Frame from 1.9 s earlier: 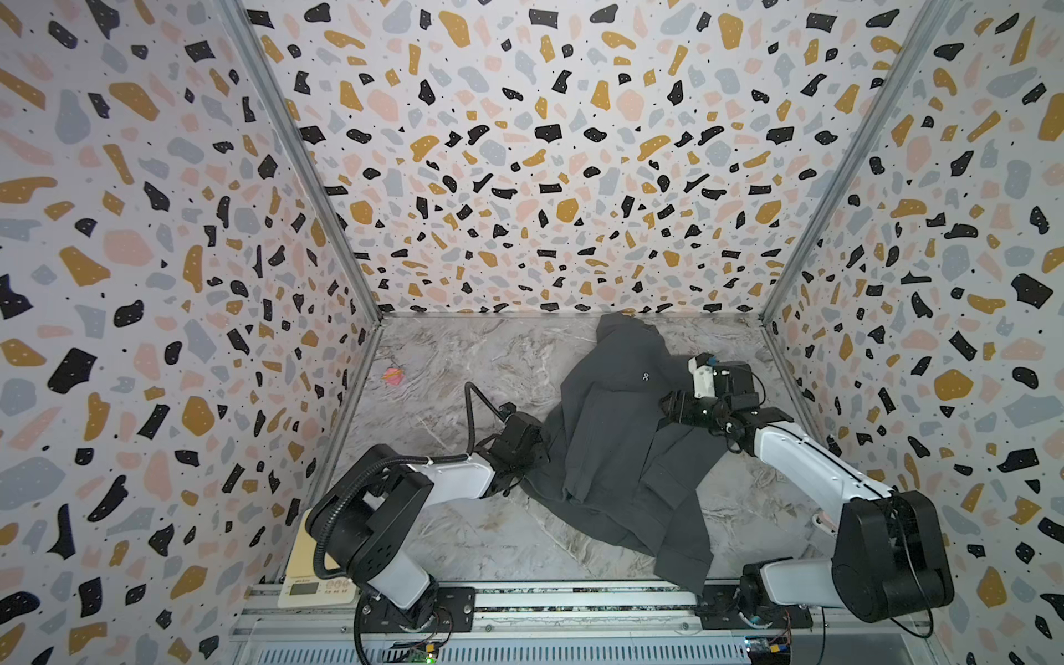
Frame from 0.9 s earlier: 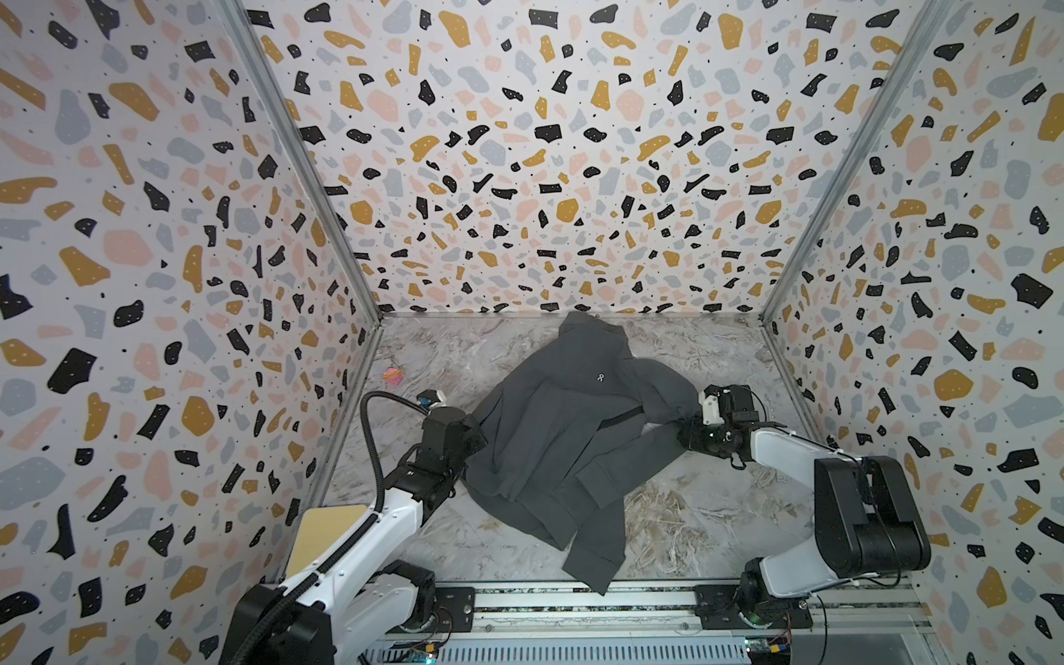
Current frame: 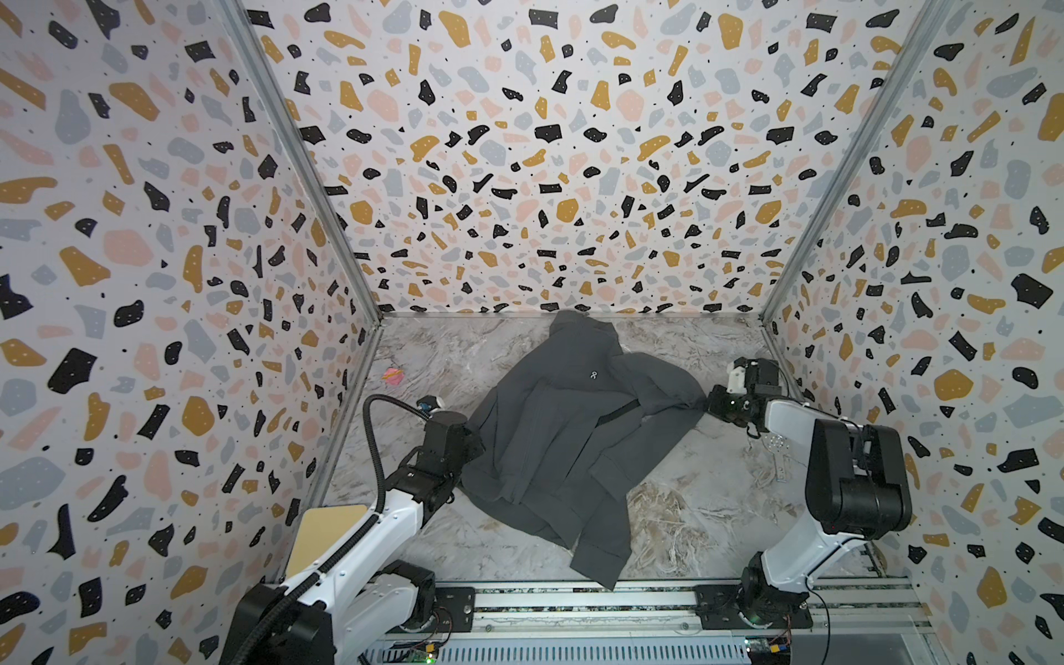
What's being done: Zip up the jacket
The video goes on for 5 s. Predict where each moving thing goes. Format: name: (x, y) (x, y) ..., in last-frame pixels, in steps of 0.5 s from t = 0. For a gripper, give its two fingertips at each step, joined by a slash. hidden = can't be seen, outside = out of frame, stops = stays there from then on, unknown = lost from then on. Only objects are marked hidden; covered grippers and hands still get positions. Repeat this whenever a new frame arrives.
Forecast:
dark grey jacket: (574, 436) (574, 436) (574, 436) (580, 426) (590, 424) (600, 422) (600, 424) (598, 424) (596, 425) stops
robot's left gripper: (466, 433)/(466, 433) (472, 436)/(472, 436) (474, 439)/(474, 439) (474, 440)/(474, 440) (481, 438)/(481, 438) (479, 451)/(479, 451) (468, 481)/(489, 468) (489, 367)/(523, 354) (522, 358)/(542, 344) (551, 336)/(551, 335) (532, 324)/(533, 324)
robot's right gripper: (703, 402)/(703, 402) (645, 430)/(669, 444) (628, 446)/(649, 462) (648, 410)/(648, 410) (732, 369)/(733, 370) (693, 391)/(719, 402) (653, 437)/(678, 445) (651, 449)/(674, 457) (641, 461)/(661, 468) (638, 467)/(644, 470) (646, 466)/(646, 466)

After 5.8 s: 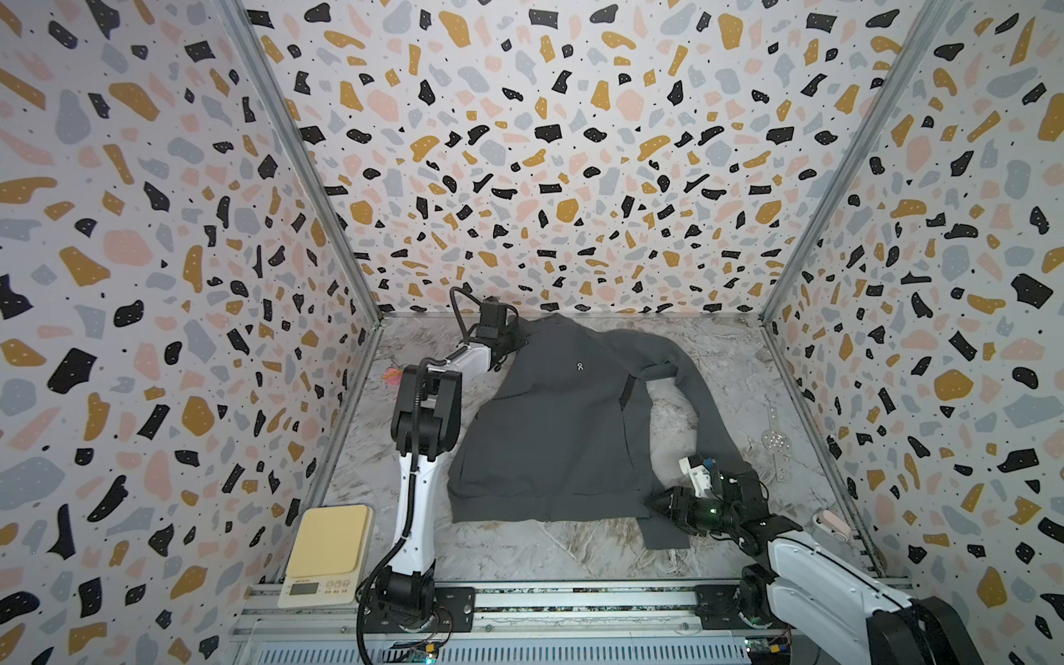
dark grey jacket: (583, 427) (583, 426) (582, 425) (582, 423) (584, 422) (586, 420) (594, 418) (615, 412) stops
robot's left gripper: (522, 335)/(523, 335) (522, 336)/(523, 336) (521, 333)/(521, 333) (508, 305)/(508, 305) (480, 333)/(507, 330) (485, 380)/(511, 371) (483, 441)/(498, 433) (456, 398)/(488, 387) (402, 438)/(447, 423) (401, 434)/(443, 422) (400, 423)/(443, 411)
robot's right gripper: (645, 502)/(656, 511) (634, 499)/(643, 506) (635, 498)/(635, 498) (663, 499)/(664, 499) (662, 476)/(675, 486) (636, 369)/(642, 373) (650, 356)/(651, 357) (675, 346)/(687, 352) (692, 417)/(731, 417) (695, 413)/(734, 413) (692, 407)/(731, 406)

